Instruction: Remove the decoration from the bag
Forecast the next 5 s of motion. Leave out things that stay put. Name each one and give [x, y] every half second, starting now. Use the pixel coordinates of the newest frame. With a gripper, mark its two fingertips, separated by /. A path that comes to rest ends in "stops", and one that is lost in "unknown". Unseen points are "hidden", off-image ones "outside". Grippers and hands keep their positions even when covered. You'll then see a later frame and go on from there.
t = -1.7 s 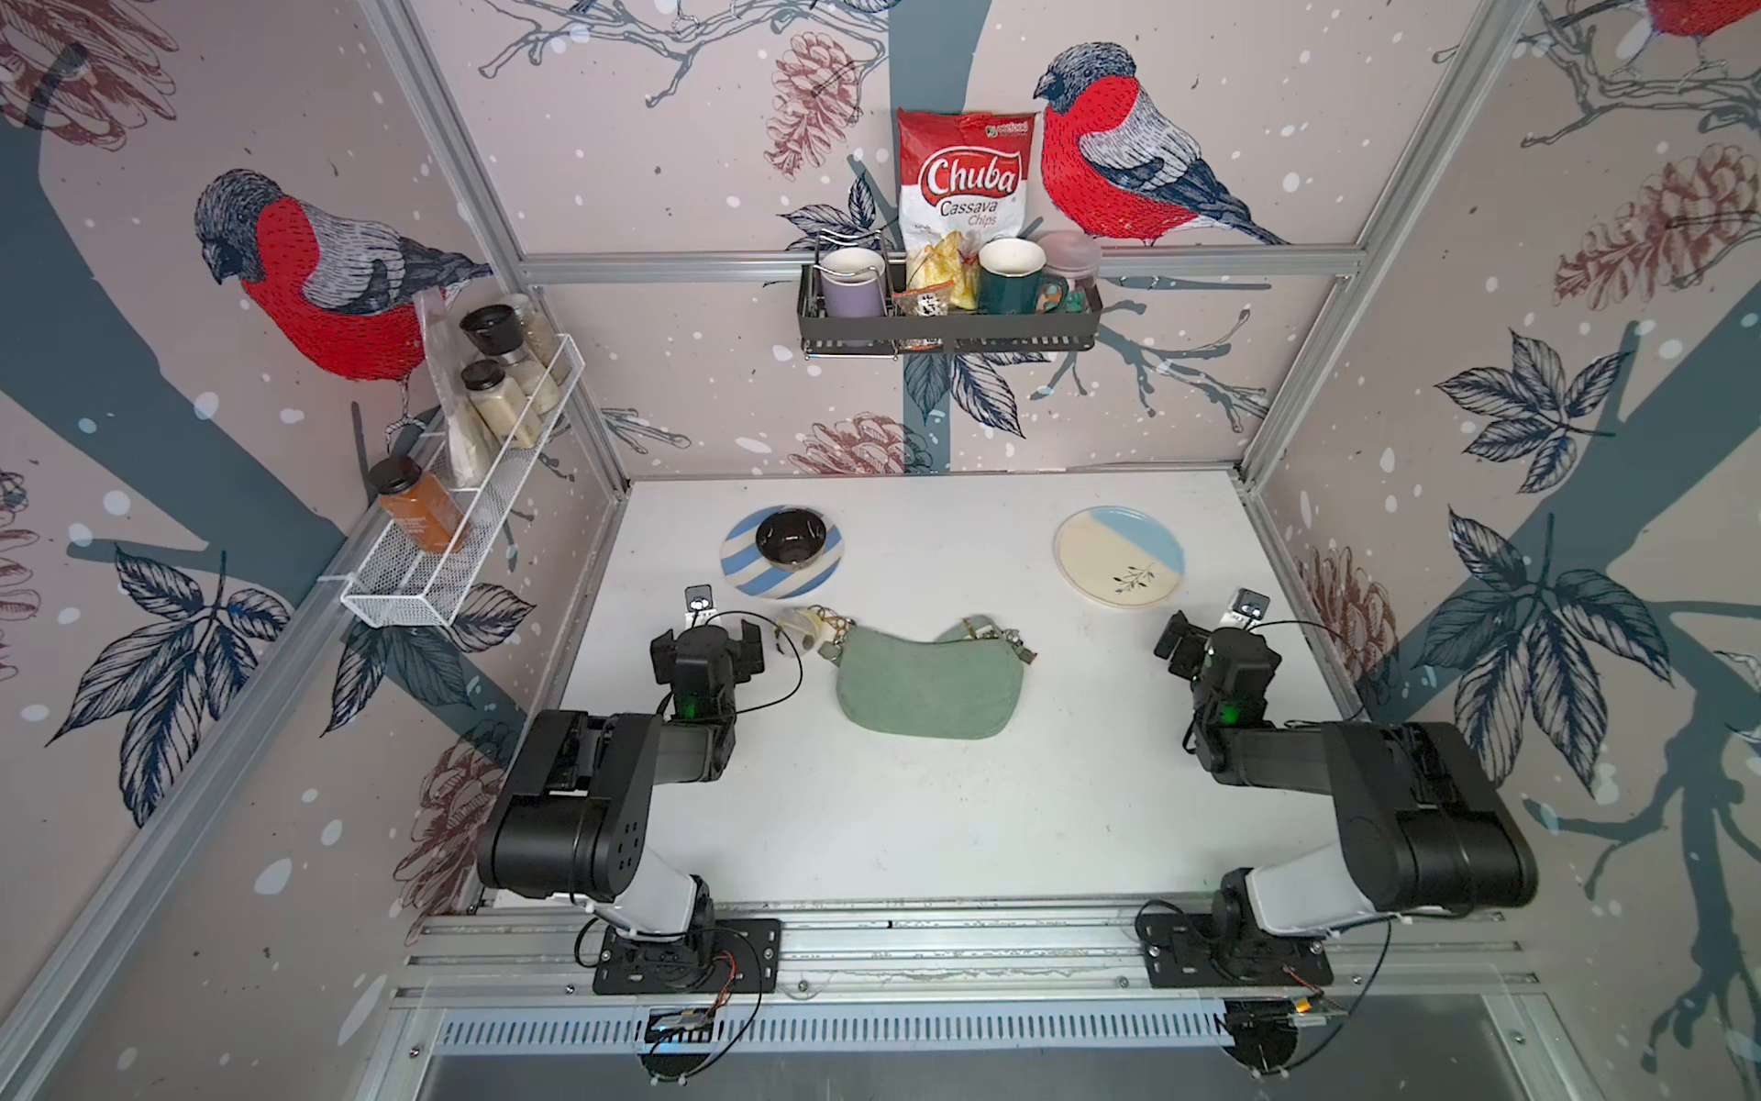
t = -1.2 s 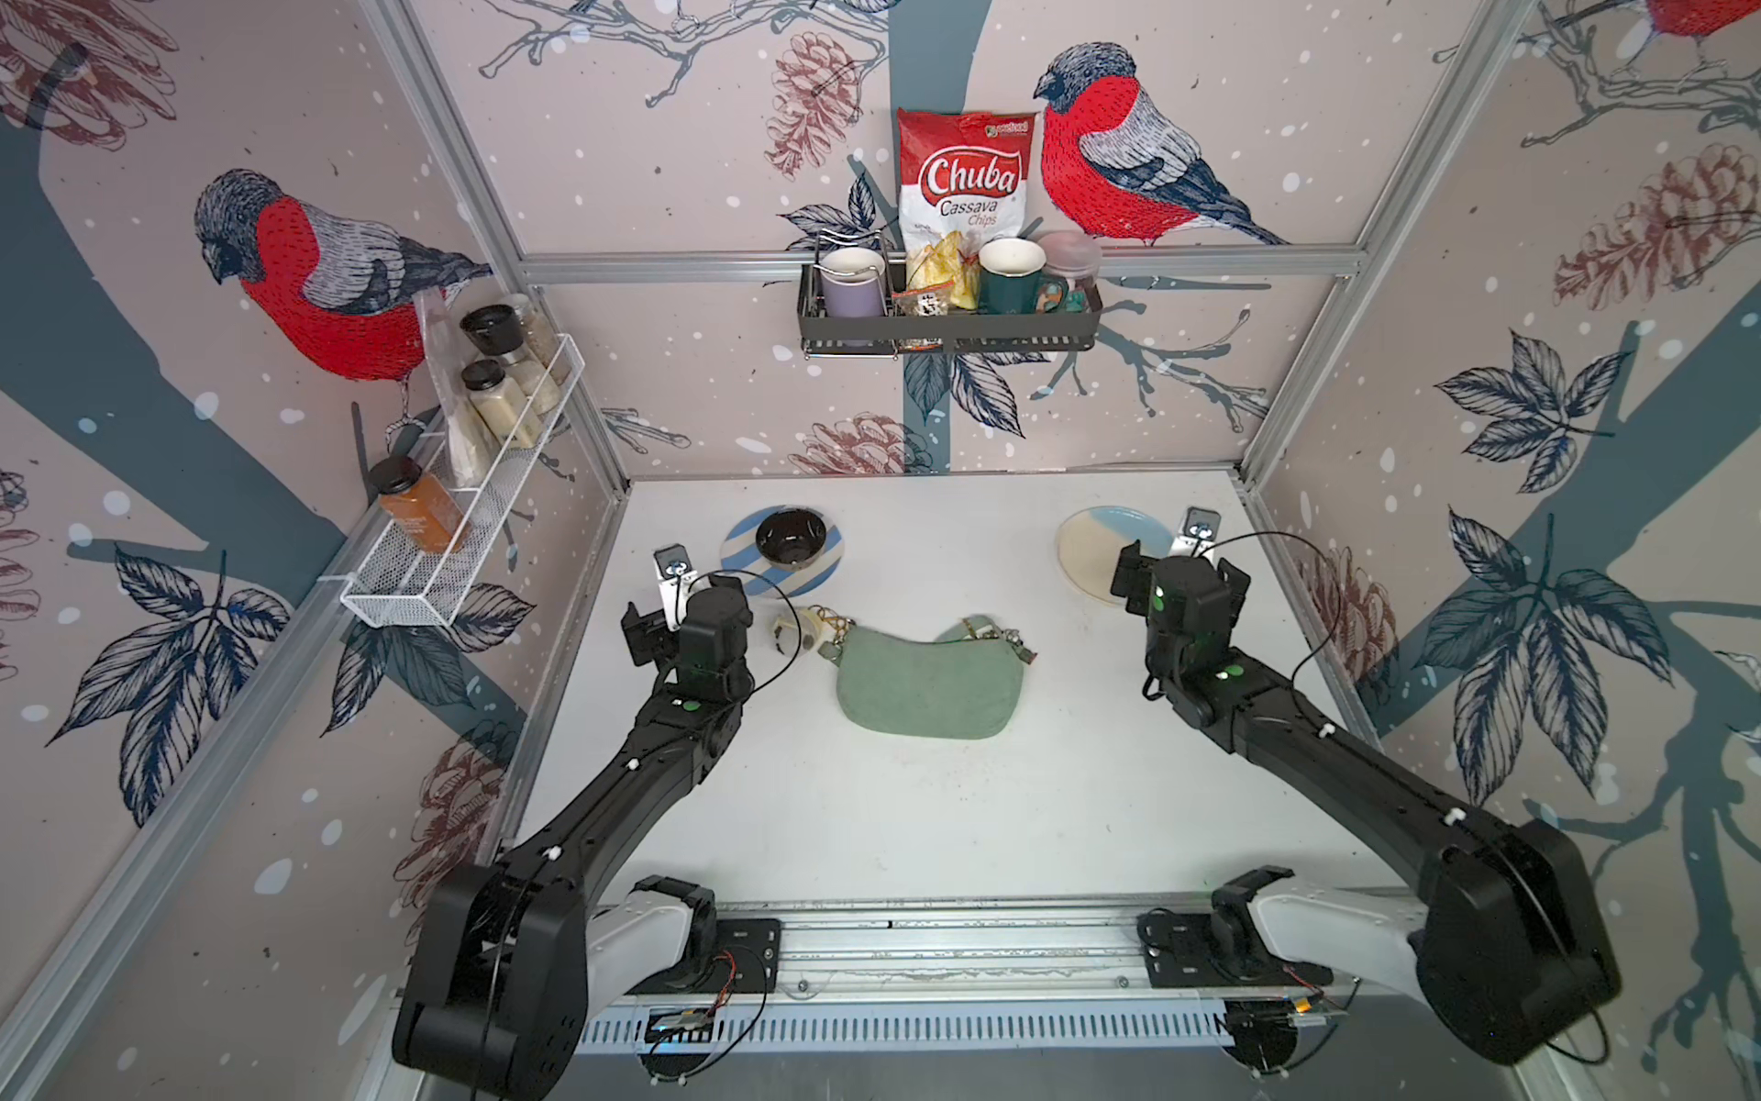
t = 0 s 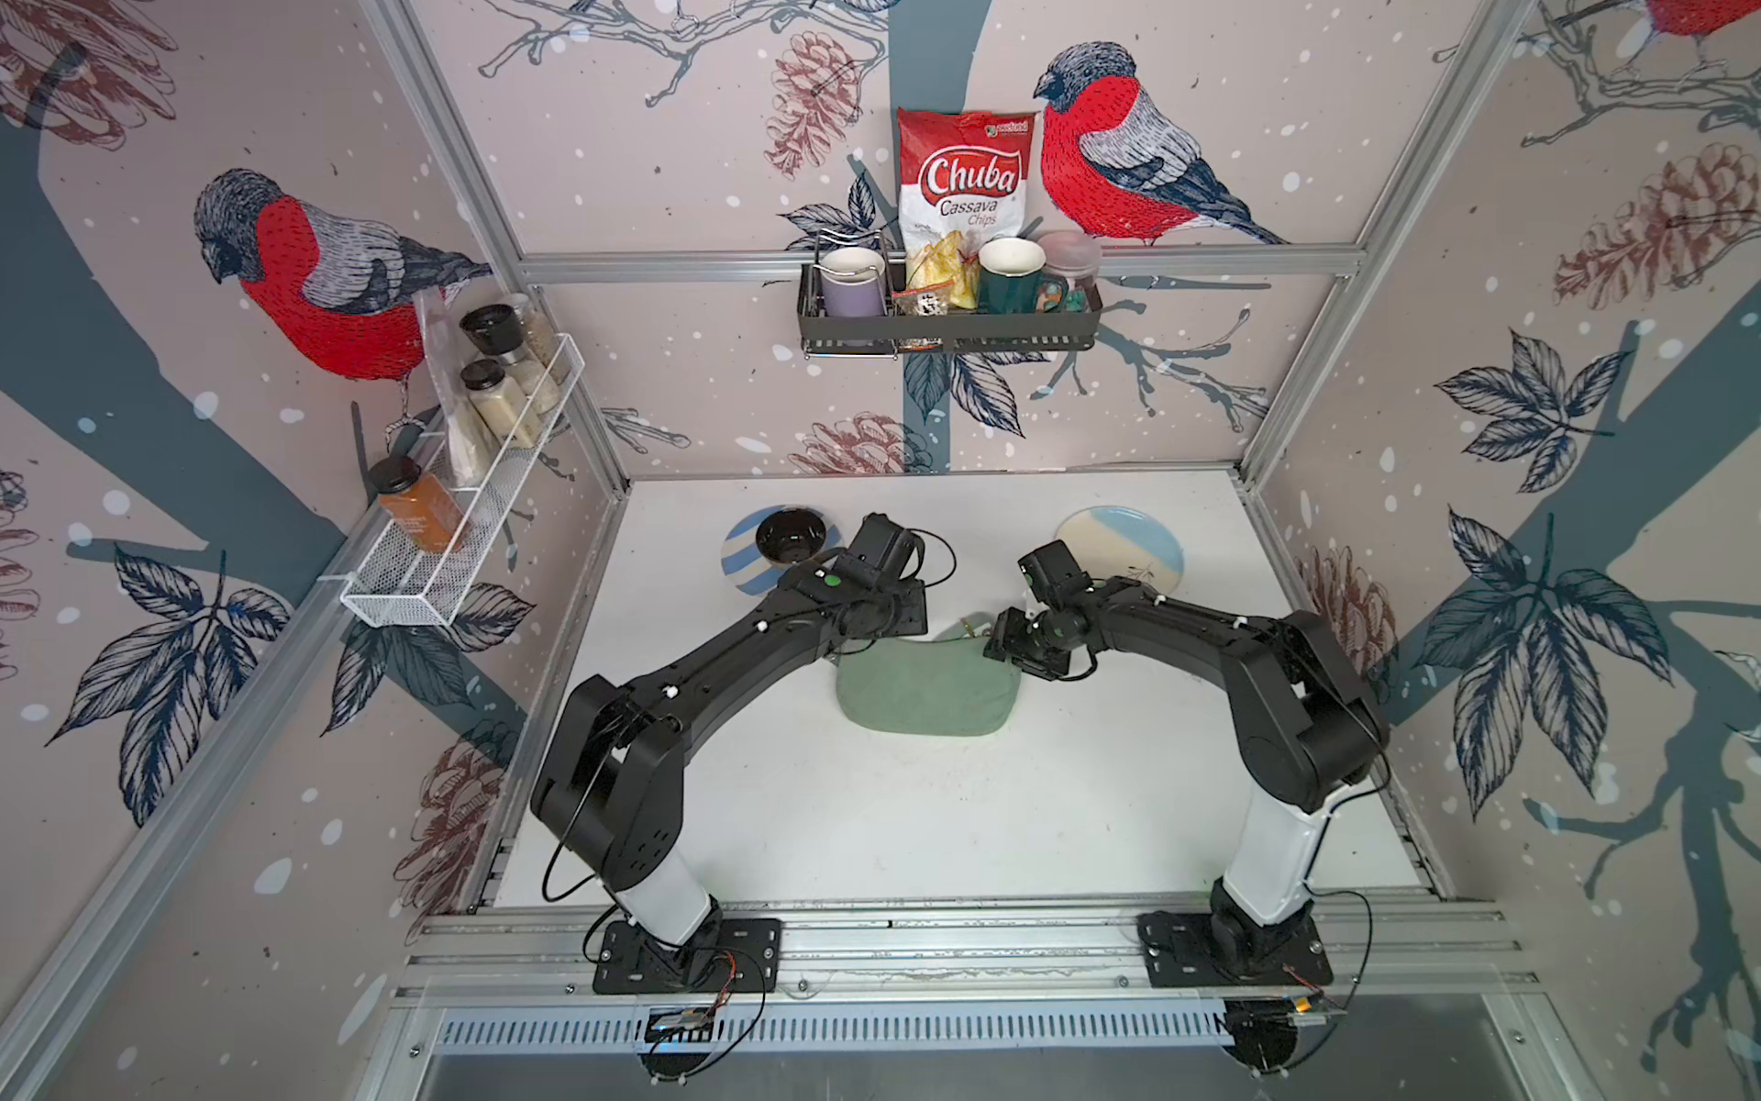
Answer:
green shoulder bag: [927, 680] [912, 699] [895, 718] [891, 721] [892, 721] [895, 722] [896, 723] [905, 712] [918, 694] [926, 680] [930, 678]
robot's left gripper: [883, 614]/[921, 610] [923, 606]/[962, 593] [916, 638]/[953, 628] [912, 668]/[948, 669] [943, 658]/[960, 657] [940, 671]/[954, 669] [952, 667]/[953, 667] [948, 616]/[949, 616] [968, 592]/[969, 592] [984, 573]/[985, 573] [983, 565]/[984, 565]
robot's right gripper: [985, 653]/[1016, 666] [978, 680]/[982, 679] [977, 701]/[1014, 696] [1004, 635]/[1034, 639] [1006, 654]/[1033, 659] [1008, 656]/[1035, 660] [1009, 656]/[1035, 660] [1020, 639]/[1042, 643] [1028, 615]/[1044, 612] [1031, 612]/[1057, 605] [1014, 630]/[1039, 613]

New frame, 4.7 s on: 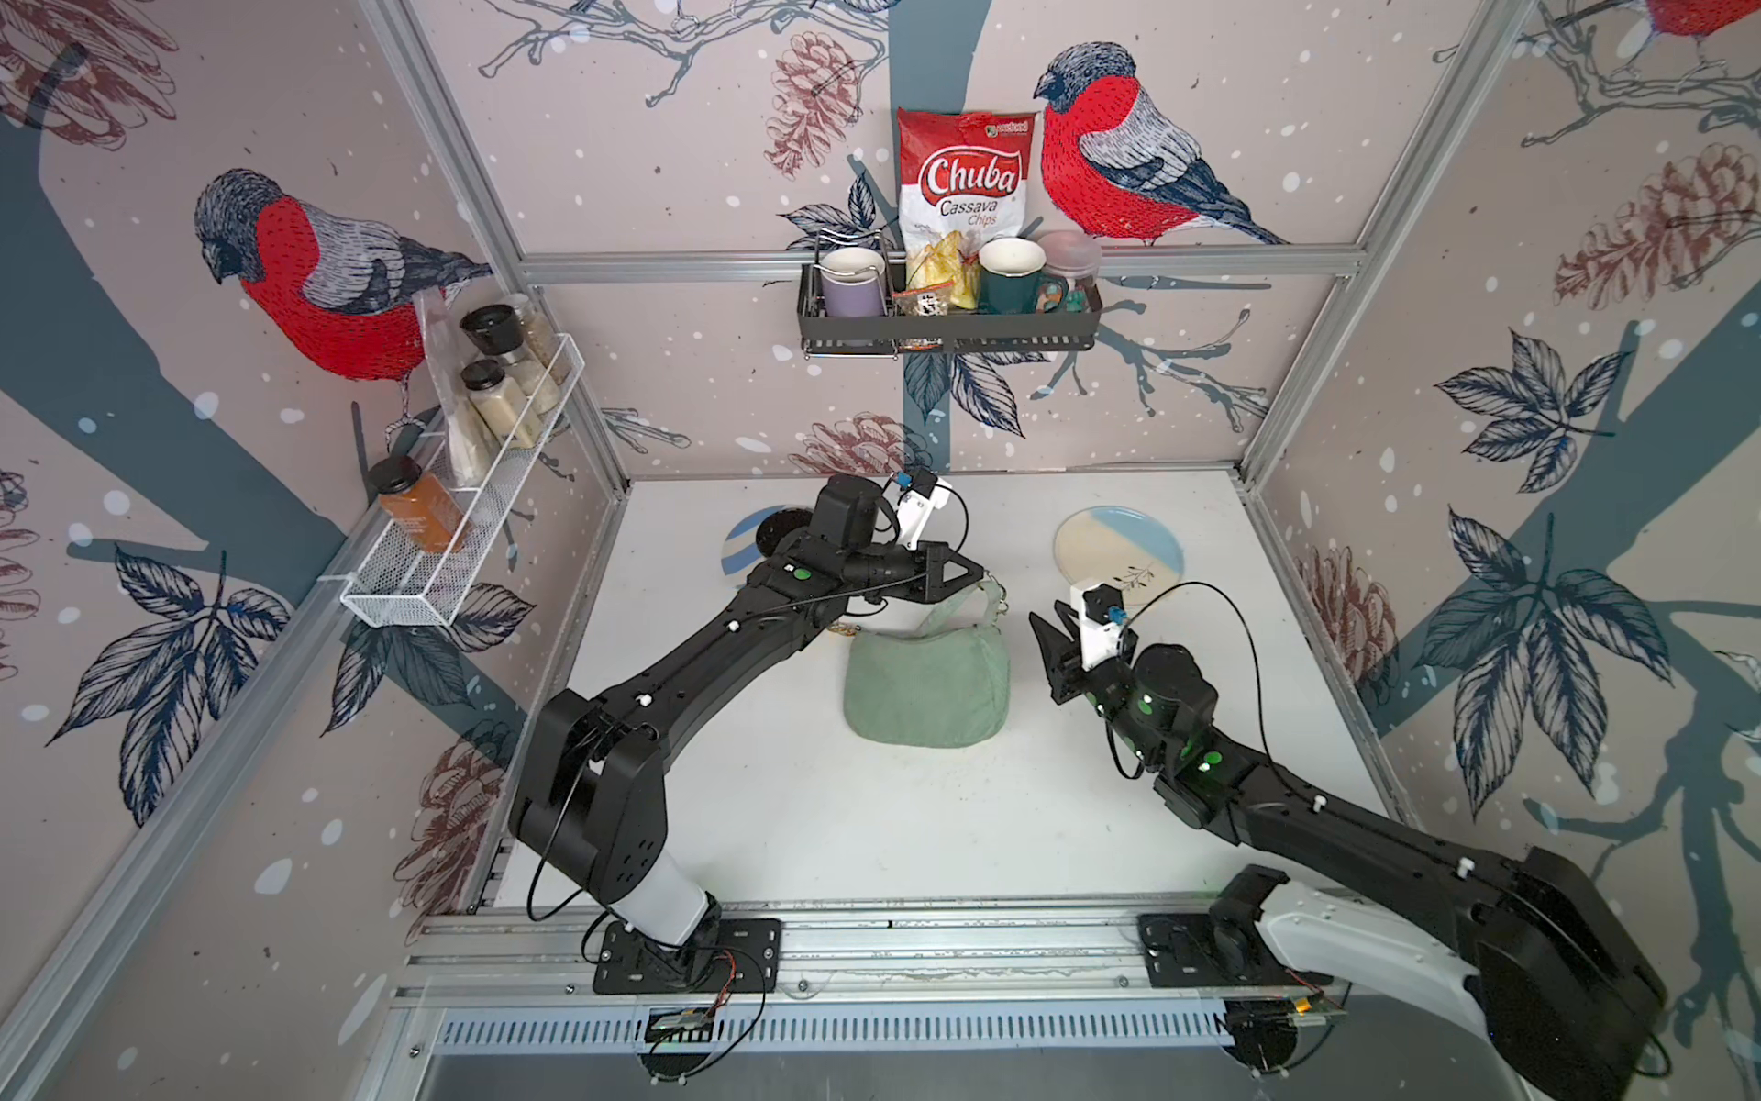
green shoulder bag: [925, 680] [933, 677] [938, 679] [940, 677] [949, 678] [949, 685] [941, 699] [947, 683] [1013, 681] [1015, 693] [1005, 699]
small red figurine keychain: [999, 617] [1004, 622] hidden hidden hidden hidden [985, 650] [1004, 639] hidden hidden hidden
grey and yellow plush keychain: hidden [812, 630] [814, 633] [815, 633] [817, 633] [817, 633] [823, 633] [823, 633] [867, 640] stops
robot's left gripper: [980, 572]/[981, 572] [988, 567]/[989, 567] [994, 576]/[995, 576] [1001, 581]/[1002, 581] [1004, 586]/[1005, 586] [1004, 591]/[1004, 591] [981, 604]/[982, 604] [1001, 580]/[1001, 581] [1008, 575]/[1008, 576] [1015, 591]/[1015, 592] [1017, 592]/[1017, 594]
robot's right gripper: [1032, 616]/[1055, 605] [1002, 628]/[1038, 601] [1008, 608]/[1029, 590] [999, 609]/[1019, 591] [1009, 611]/[1020, 599] [1003, 629]/[1023, 604] [1061, 599]/[1092, 585] [1020, 603]/[1027, 612] [1042, 616]/[1056, 606] [1019, 630]/[1032, 612] [1012, 633]/[1013, 631]

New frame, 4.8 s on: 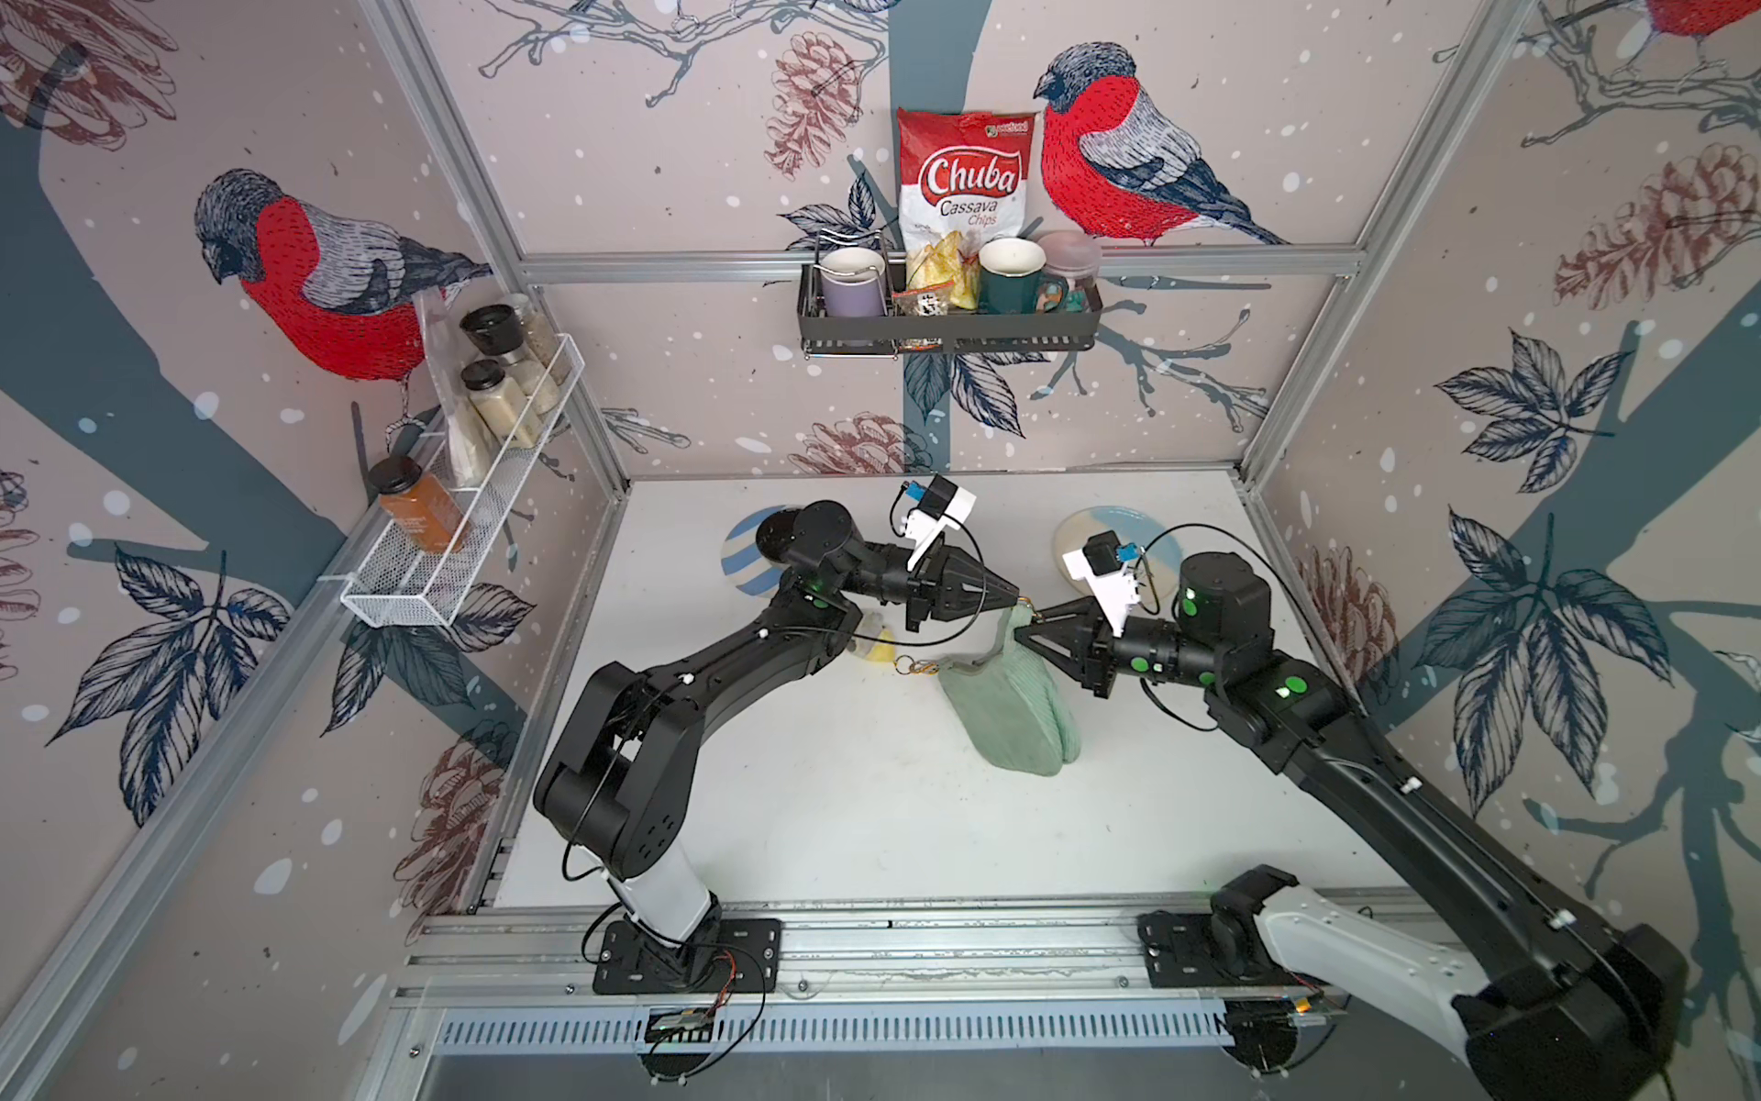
green shoulder bag: [1010, 696] [998, 702] [985, 710] [960, 707] [957, 696] [954, 696] [948, 694] [933, 684] [933, 692] stops
small red figurine keychain: hidden hidden hidden hidden hidden hidden [998, 643] [987, 644] [999, 669] [1010, 694] [1007, 690]
grey and yellow plush keychain: [875, 641] [873, 641] [889, 641] [908, 647] [914, 647] [914, 647] [914, 647] hidden hidden hidden hidden
robot's left gripper: [1016, 595]/[1016, 596] [1008, 572]/[1006, 584] [959, 581]/[970, 580] [949, 631]/[973, 616] [939, 635]/[956, 623] [956, 623]/[962, 617] [959, 599]/[959, 598] [971, 604]/[972, 603] [989, 633]/[991, 632] stops
robot's right gripper: [1018, 632]/[1023, 623] [998, 638]/[1000, 635] [1005, 626]/[1007, 622] [983, 626]/[985, 623] [980, 611]/[982, 609] [978, 614]/[980, 612] [972, 634]/[994, 610] [1029, 638]/[1047, 621] [998, 651]/[1018, 629] [994, 647]/[1005, 635] [995, 644]/[1000, 639]

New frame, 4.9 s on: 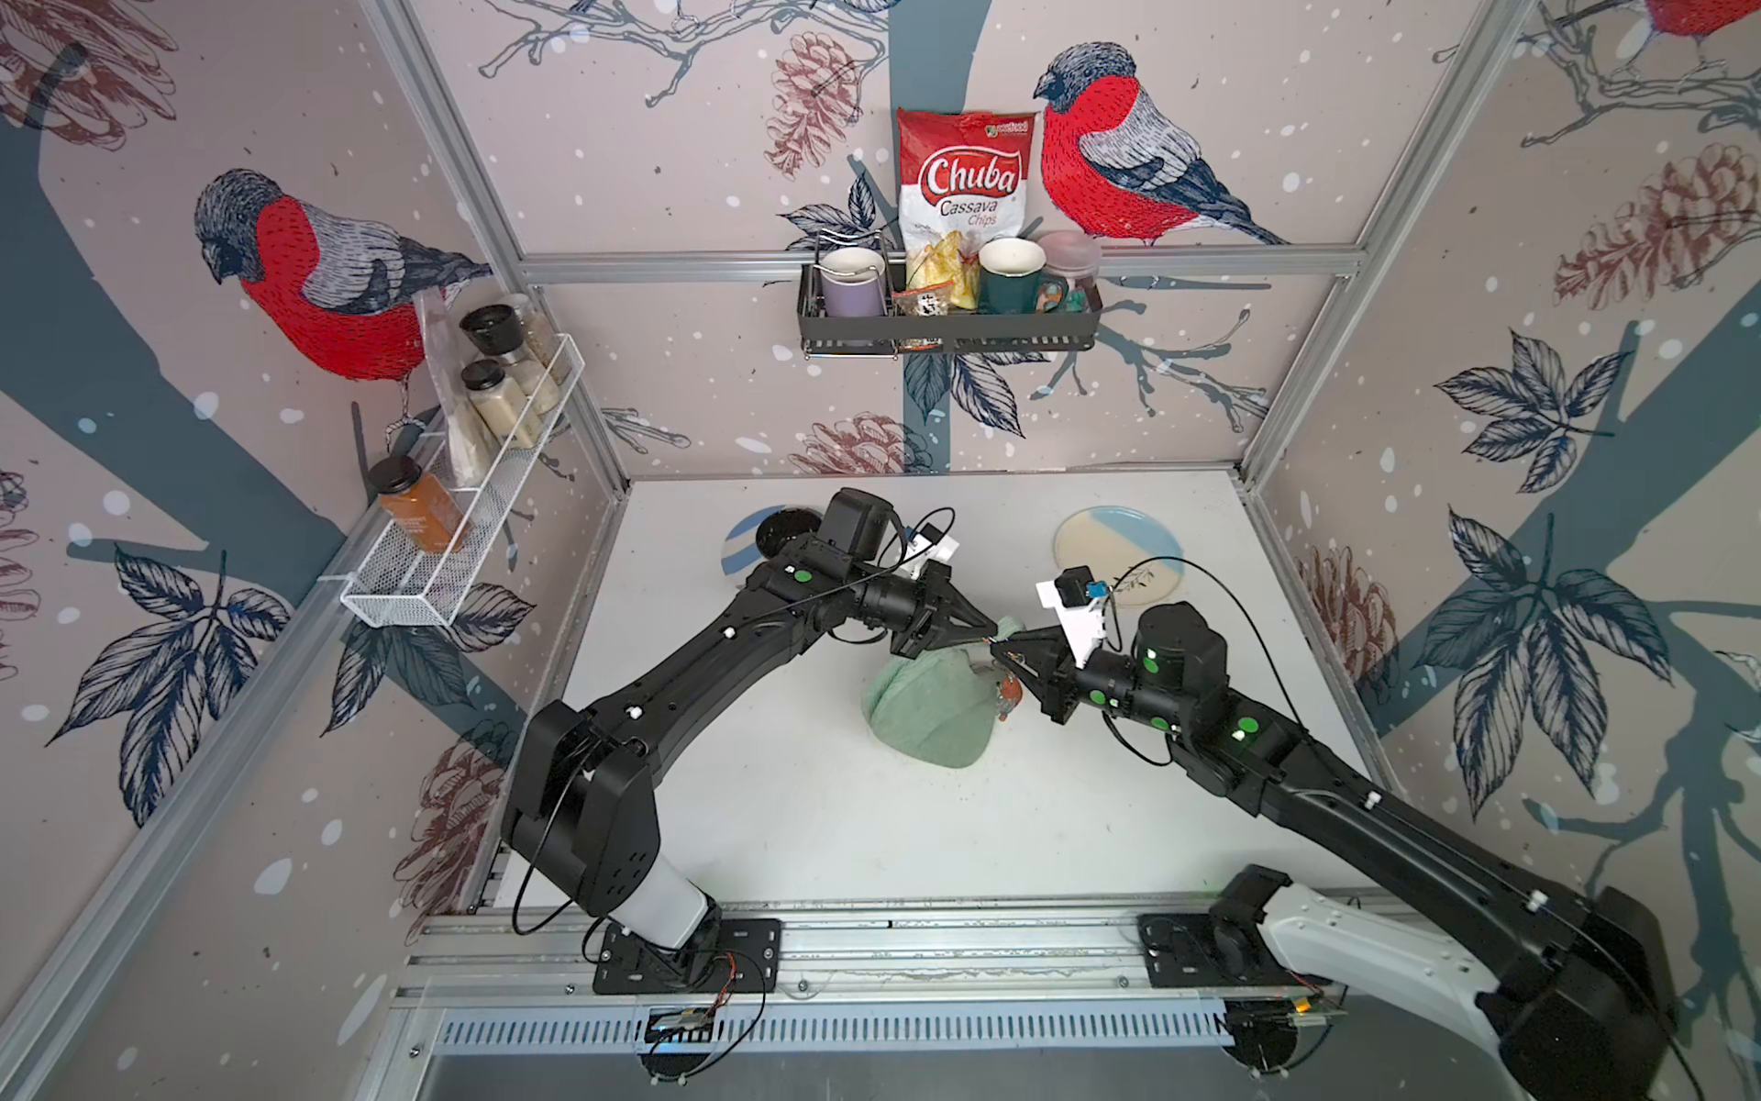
small red figurine keychain: [1007, 691] [1004, 688] [1001, 694] [999, 699] [999, 696] [986, 688] [977, 676] [980, 667] [984, 659] [1040, 685] [1092, 716]
robot's left gripper: [995, 635]/[996, 634] [993, 633]/[999, 626] [978, 609]/[1000, 593] [998, 618]/[1009, 612] [999, 622]/[1001, 621] [983, 614]/[983, 613] [983, 600]/[983, 600] [990, 590]/[991, 589] [982, 597]/[983, 597] [931, 579]/[932, 578] [928, 584]/[928, 583]
robot's right gripper: [994, 645]/[1000, 639] [995, 638]/[999, 634] [993, 638]/[996, 635] [986, 648]/[989, 645] [988, 647]/[991, 644] [980, 643]/[983, 641] [976, 620]/[979, 621] [979, 606]/[983, 608] [1014, 592]/[1017, 594] [1068, 631]/[1071, 633] [1104, 672]/[1108, 674]

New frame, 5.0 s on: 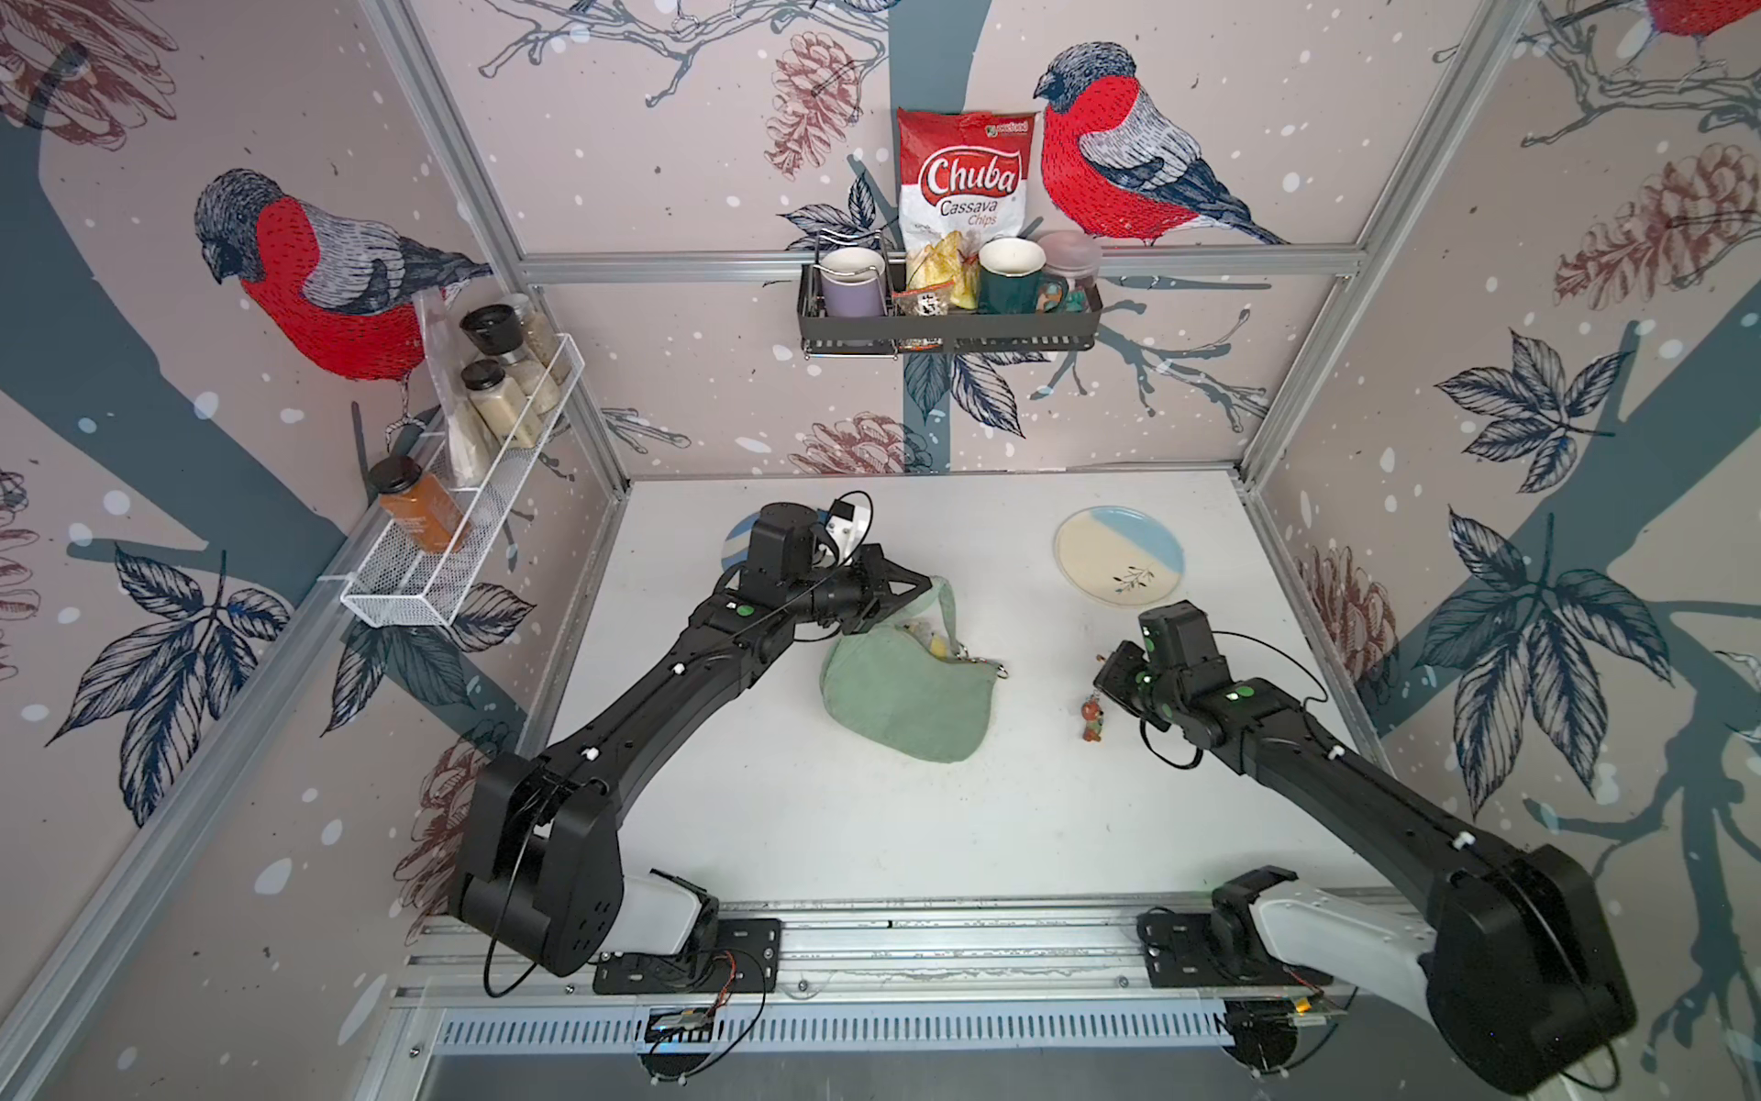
green shoulder bag: [908, 685] [908, 685] [908, 685] [908, 685] [908, 685] [908, 685] [891, 694] [891, 694] [890, 694] [886, 702] [889, 728]
robot's left gripper: [928, 584]/[928, 583] [928, 588]/[929, 587] [927, 590]/[928, 589] [927, 591]/[928, 590] [927, 591]/[928, 590] [926, 591]/[927, 590] [897, 610]/[917, 591] [881, 589]/[918, 569] [819, 656]/[859, 633] [805, 718]/[844, 694] [800, 650]/[844, 631]
robot's right gripper: [1104, 672]/[1108, 674] [1119, 676]/[1123, 678] [1119, 683]/[1125, 687] [1114, 690]/[1130, 700] [1111, 689]/[1136, 705] [1095, 663]/[1144, 702] [1069, 687]/[1122, 719] [1064, 661]/[1111, 688] [986, 690]/[1028, 696] [969, 710]/[985, 711] [979, 732]/[998, 726]

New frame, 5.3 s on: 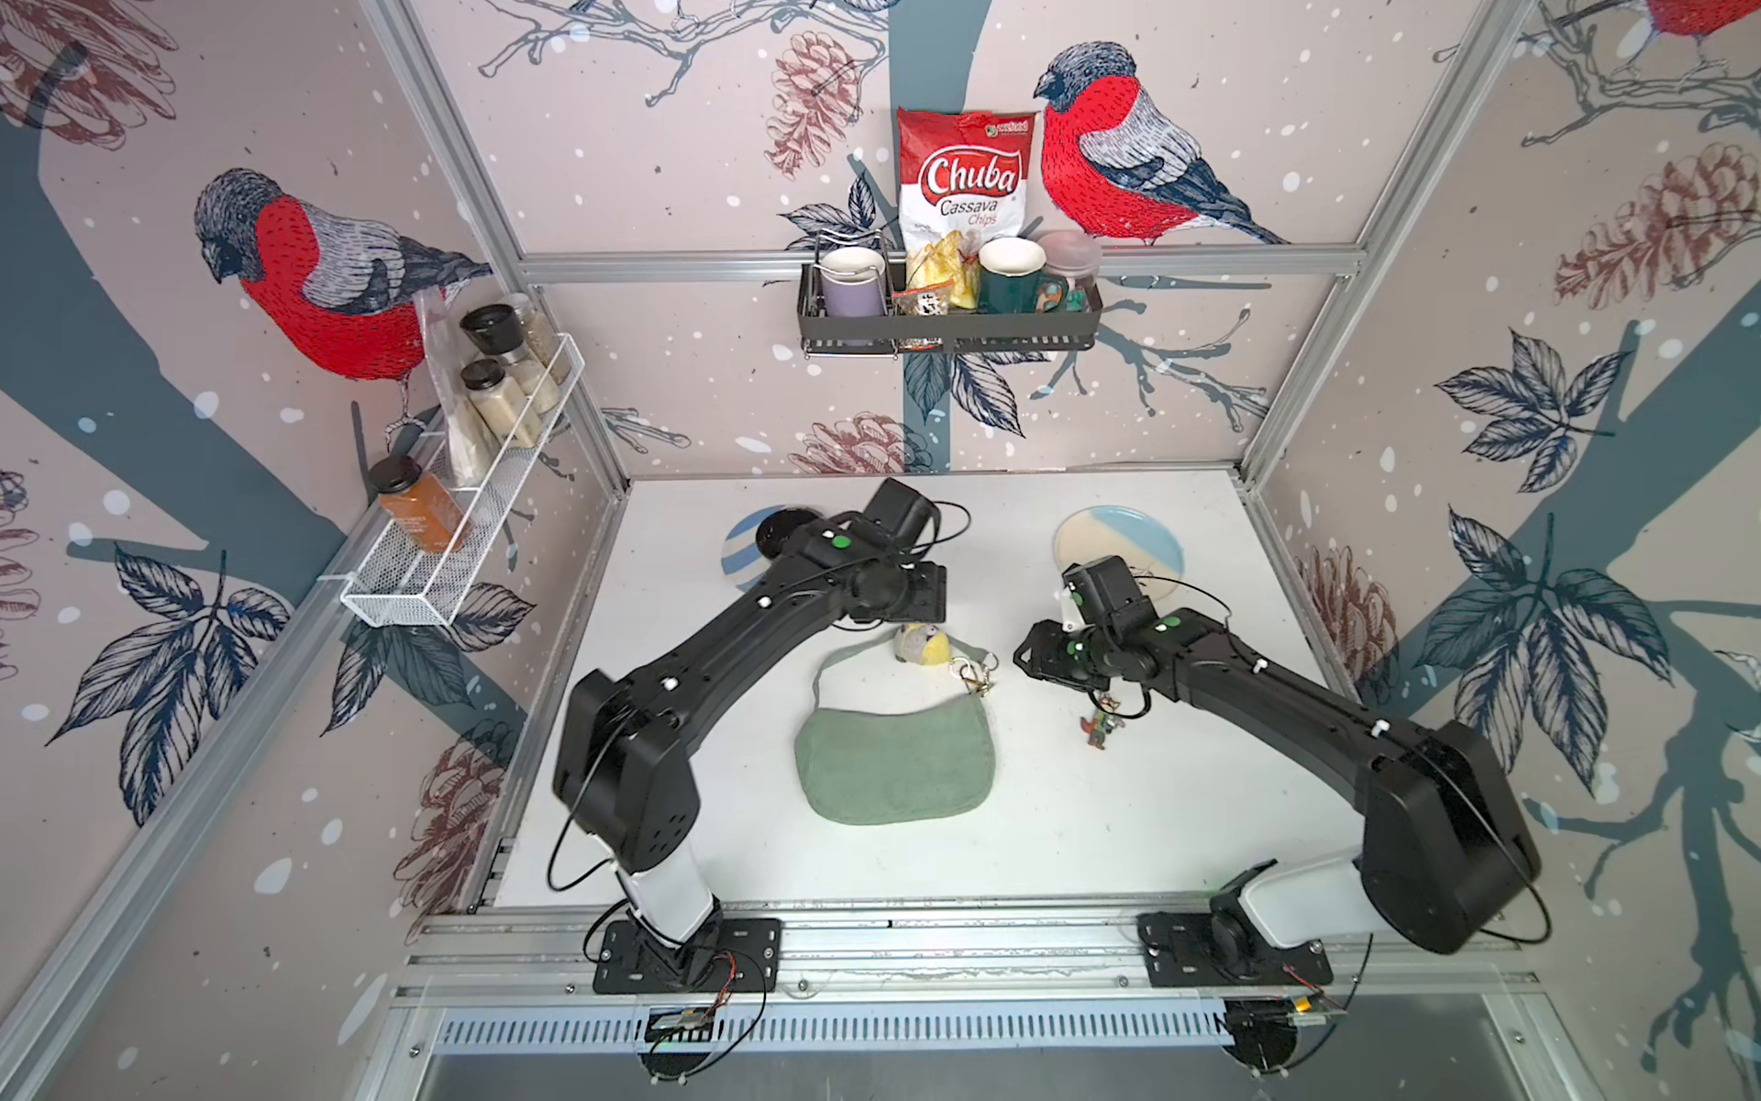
grey and yellow plush keychain: [925, 647] [928, 652] [933, 657] [938, 661] [943, 665] [953, 649] [964, 627] [973, 615] [977, 617] [978, 628] [969, 673]
robot's left gripper: [894, 606]/[942, 605] [964, 669]/[1009, 683] [984, 701]/[989, 704] [986, 692]/[1020, 702] [925, 655]/[966, 668] [955, 604]/[960, 605] [962, 602]/[967, 602] [971, 610]/[975, 610] [977, 608]/[981, 609] [971, 618]/[976, 619] [966, 669]/[971, 669]
robot's right gripper: [1015, 659]/[1042, 667] [1048, 665]/[1069, 678] [1051, 672]/[1070, 684] [1055, 670]/[1074, 681] [1044, 673]/[1063, 683] [1042, 680]/[1058, 689] [1020, 677]/[1034, 681] [1012, 657]/[1029, 652] [982, 684]/[1004, 668] [989, 662]/[991, 660] [994, 639]/[998, 638]

